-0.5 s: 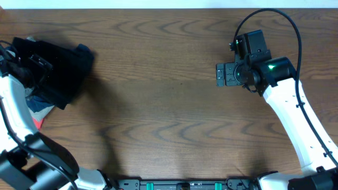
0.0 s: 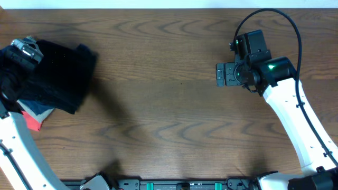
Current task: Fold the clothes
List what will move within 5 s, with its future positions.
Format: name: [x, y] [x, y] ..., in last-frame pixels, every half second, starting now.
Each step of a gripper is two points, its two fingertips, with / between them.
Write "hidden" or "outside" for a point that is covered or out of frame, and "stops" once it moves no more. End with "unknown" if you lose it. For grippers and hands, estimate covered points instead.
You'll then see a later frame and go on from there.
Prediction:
robot's left gripper: [19, 65]/[36, 43] [95, 59]/[118, 50] [112, 96]/[139, 95] [99, 99]/[129, 101] [95, 127]/[125, 130] [95, 132]/[125, 134] [95, 132]/[125, 134] [95, 132]/[125, 134] [95, 132]/[125, 134] [91, 130]/[121, 131] [93, 107]/[122, 108]
robot's right gripper: [219, 74]/[248, 72] [230, 68]/[257, 72] [262, 87]/[288, 100] [270, 97]/[299, 107] [263, 129]/[292, 139] [264, 123]/[293, 132] [258, 102]/[289, 103] [253, 105]/[282, 106] stops

